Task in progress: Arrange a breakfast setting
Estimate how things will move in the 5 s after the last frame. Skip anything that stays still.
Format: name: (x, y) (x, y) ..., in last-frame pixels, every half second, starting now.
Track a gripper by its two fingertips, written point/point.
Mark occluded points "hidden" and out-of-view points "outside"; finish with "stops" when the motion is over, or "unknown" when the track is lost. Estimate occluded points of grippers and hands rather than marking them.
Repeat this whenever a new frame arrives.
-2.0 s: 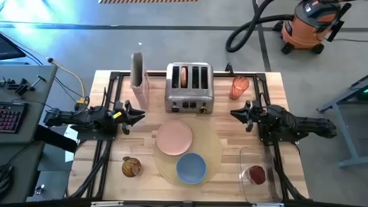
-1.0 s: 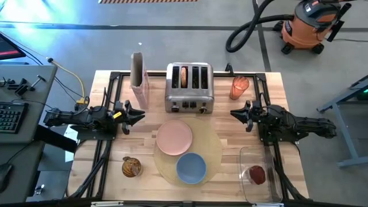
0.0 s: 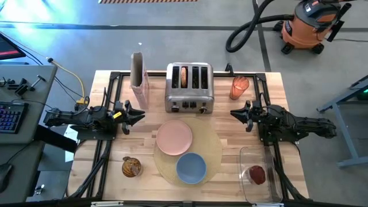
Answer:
robot's left gripper: (145, 113)/(145, 116) (145, 112)/(145, 115) (145, 112)/(145, 114) (145, 111)/(145, 115) (144, 111)/(145, 114) (143, 111)/(143, 114) (132, 103)/(131, 107) (117, 83)/(117, 86) (124, 78)/(125, 80) (130, 89)/(132, 91) (131, 95)/(133, 96)

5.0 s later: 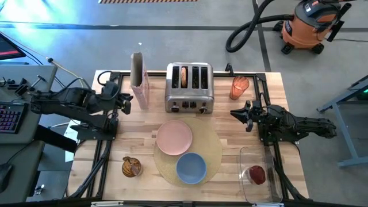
robot's left gripper: (130, 95)/(133, 96) (129, 100)/(132, 101) (129, 106)/(133, 108) (129, 106)/(139, 108) (135, 107)/(147, 109) (138, 108)/(149, 110) (138, 105)/(149, 107) (139, 102)/(150, 103) (137, 98)/(148, 98) (137, 96)/(148, 96) (140, 97)/(146, 96)

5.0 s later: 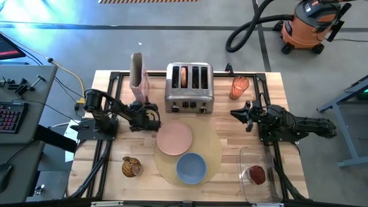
pink cereal box: (139, 81) (139, 80) (138, 79) (138, 78) (142, 80) (146, 82) (145, 96) (148, 110) (154, 119) (160, 125) (166, 132)
robot's left gripper: (139, 97)/(146, 96) (141, 97)/(144, 97) (137, 97)/(141, 97) (136, 97)/(140, 98) (133, 92)/(137, 94) (134, 91)/(136, 95) (135, 106)/(135, 111) (138, 117)/(136, 122) (141, 115)/(139, 120) (146, 110)/(145, 115) (153, 112)/(151, 116)

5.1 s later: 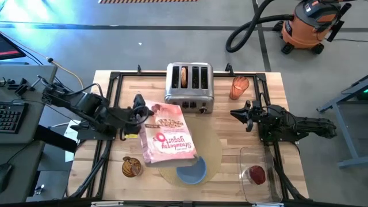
pink cereal box: (167, 133) (169, 135) (170, 136) (170, 136) (171, 135) (171, 135) (172, 135) (173, 135) (173, 136) (173, 137) (173, 139)
robot's left gripper: (154, 114)/(152, 118) (156, 122)/(154, 125) (160, 117)/(157, 119) (162, 117)/(160, 119) (162, 116)/(159, 118) (161, 118)/(159, 118) (164, 118)/(161, 118) (165, 119)/(162, 119) (165, 118)/(162, 118) (164, 122)/(162, 122) (164, 124)/(161, 123)

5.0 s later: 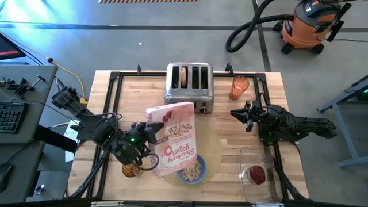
pink cereal box: (173, 139) (173, 138) (173, 141) (172, 144) (174, 147) (180, 144) (185, 130) (186, 104) (182, 76) (172, 54) (164, 46)
robot's left gripper: (164, 124)/(161, 123) (165, 122)/(162, 122) (165, 125)/(163, 125) (162, 124)/(159, 125) (161, 128)/(159, 131) (161, 126)/(160, 130) (163, 119)/(163, 124) (164, 104)/(165, 109) (160, 84)/(163, 88) (153, 72)/(157, 74) (147, 68)/(152, 70)

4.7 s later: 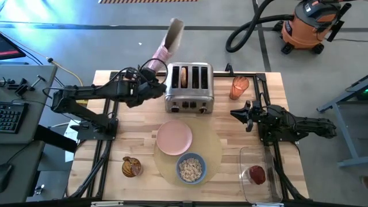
pink cereal box: (167, 47) (162, 45) (157, 46) (151, 49) (148, 50) (145, 53) (141, 59) (138, 66) (136, 71) (137, 72) (138, 73)
robot's left gripper: (149, 69)/(154, 72) (148, 69)/(153, 70) (148, 71)/(152, 72) (145, 74)/(149, 75) (144, 75)/(149, 75) (143, 75)/(147, 75) (141, 82)/(145, 82) (138, 88)/(141, 88) (135, 92)/(139, 92) (138, 93)/(142, 92) (139, 96)/(145, 95)
robot's right gripper: (231, 113)/(231, 112) (232, 108)/(232, 107) (235, 101)/(235, 100) (245, 93)/(245, 91) (248, 89)/(248, 83) (228, 77)/(230, 70) (207, 70)/(211, 63) (197, 64)/(203, 59) (191, 68)/(197, 64) stops

